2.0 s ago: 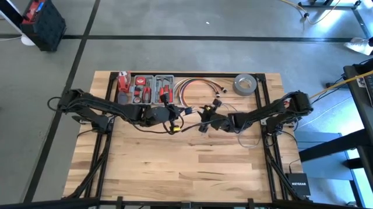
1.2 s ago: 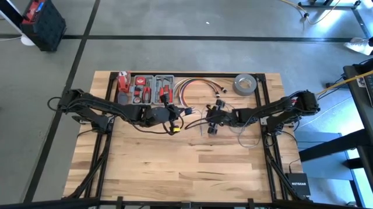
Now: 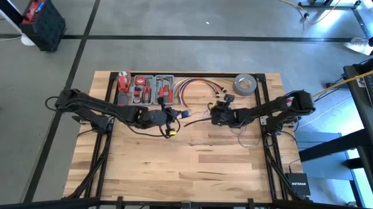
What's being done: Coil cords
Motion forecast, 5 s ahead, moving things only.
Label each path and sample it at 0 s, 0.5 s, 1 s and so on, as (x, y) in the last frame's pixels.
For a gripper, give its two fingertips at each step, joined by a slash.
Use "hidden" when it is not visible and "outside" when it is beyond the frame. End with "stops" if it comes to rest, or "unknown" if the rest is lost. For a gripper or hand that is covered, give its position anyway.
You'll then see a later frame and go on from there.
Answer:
thin white cord: (228, 123) (221, 119) (217, 114) (219, 117) (223, 121) (225, 121) (227, 121) (229, 120) (229, 120) (231, 122) (233, 123)
robot's left gripper: (182, 111)/(182, 111) (163, 100)/(163, 100) (143, 89)/(143, 89) (151, 95)/(151, 95) (162, 105)/(162, 105) (171, 107)/(171, 107) (176, 107)/(176, 107) (177, 108)/(177, 108) (173, 113)/(173, 113) (178, 107)/(178, 107) (187, 105)/(187, 105)
robot's right gripper: (218, 101)/(218, 101) (231, 99)/(231, 98) (230, 100)/(231, 99) (230, 104)/(231, 103) (228, 122)/(230, 117) (196, 121)/(197, 115) (181, 125)/(183, 119) (181, 117)/(182, 116) (192, 109)/(192, 108) (190, 109)/(190, 109) (185, 113)/(185, 113)

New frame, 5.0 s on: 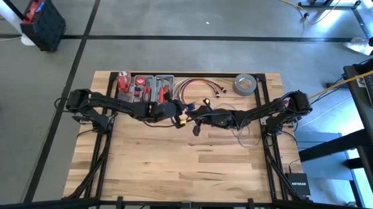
robot's left gripper: (187, 105)/(187, 105) (187, 104)/(187, 104) (186, 108)/(186, 108) (187, 109)/(187, 109) (185, 111)/(185, 111) (185, 107)/(185, 107) (185, 108)/(185, 108) (186, 108)/(186, 108) (186, 108)/(186, 108) (181, 110)/(181, 110) (181, 108)/(181, 108)
robot's right gripper: (185, 113)/(185, 113) (188, 113)/(188, 113) (189, 114)/(189, 114) (196, 119)/(199, 111) (206, 116)/(208, 109) (202, 118)/(204, 111) (201, 121)/(202, 114) (191, 127)/(191, 120) (192, 123)/(192, 122) (199, 113)/(199, 112) (205, 103)/(205, 103)

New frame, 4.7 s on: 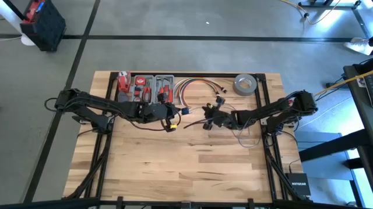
robot's left gripper: (181, 109)/(181, 109) (183, 107)/(183, 107) (192, 105)/(192, 105) (189, 108)/(189, 108) (188, 109)/(188, 109) (188, 109)/(188, 109) (188, 109)/(188, 109) (185, 113)/(185, 113) (185, 109)/(185, 109) (191, 107)/(191, 107) (189, 106)/(189, 106)
robot's right gripper: (203, 107)/(203, 106) (199, 106)/(199, 106) (189, 115)/(189, 115) (191, 115)/(191, 115) (191, 118)/(192, 115) (192, 123)/(193, 117) (192, 118)/(192, 117) (201, 108)/(201, 108) (204, 105)/(204, 105) (194, 111)/(194, 111) (197, 110)/(197, 109)

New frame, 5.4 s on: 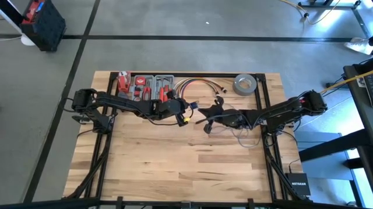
robot's left gripper: (189, 104)/(189, 104) (189, 104)/(189, 104) (189, 104)/(189, 104) (193, 108)/(193, 108) (194, 108)/(194, 108) (194, 109)/(194, 109) (193, 111)/(193, 111) (192, 111)/(192, 111) (191, 112)/(191, 112) (192, 113)/(192, 113) (187, 108)/(187, 108)
robot's right gripper: (198, 110)/(198, 110) (195, 113)/(195, 113) (192, 114)/(192, 114) (192, 114)/(192, 114) (190, 116)/(191, 115) (190, 120)/(191, 117) (198, 122)/(200, 114) (198, 120)/(199, 114) (200, 118)/(200, 117) (204, 112)/(204, 112) (206, 108)/(206, 108)

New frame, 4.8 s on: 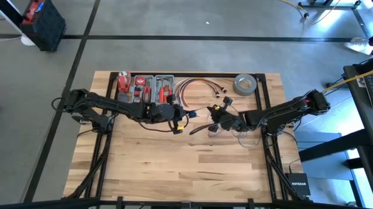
robot's left gripper: (189, 112)/(189, 112) (187, 104)/(187, 104) (191, 105)/(191, 105) (190, 107)/(190, 107) (190, 107)/(190, 107) (190, 107)/(190, 107) (189, 108)/(189, 108) (191, 107)/(191, 107) (192, 108)/(192, 108) (187, 110)/(187, 110) (187, 110)/(187, 110)
robot's right gripper: (208, 107)/(208, 107) (201, 111)/(201, 111) (189, 116)/(189, 116) (198, 121)/(200, 118) (203, 117)/(205, 111) (202, 113)/(202, 112) (204, 110)/(204, 109) (190, 118)/(190, 118) (189, 117)/(189, 117) (192, 119)/(192, 118) (202, 120)/(205, 112)

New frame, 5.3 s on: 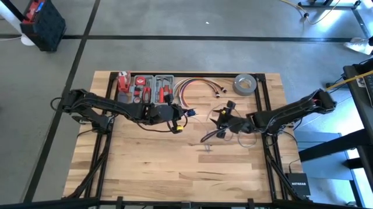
robot's right gripper: (210, 118)/(213, 111) (204, 124)/(206, 117) (199, 124)/(201, 117) (200, 120)/(200, 120) (205, 109)/(205, 109) (201, 114)/(201, 114) (190, 118)/(190, 118) (190, 120)/(190, 119) (195, 121)/(196, 119) (201, 128)/(202, 121) (200, 121)/(200, 119)

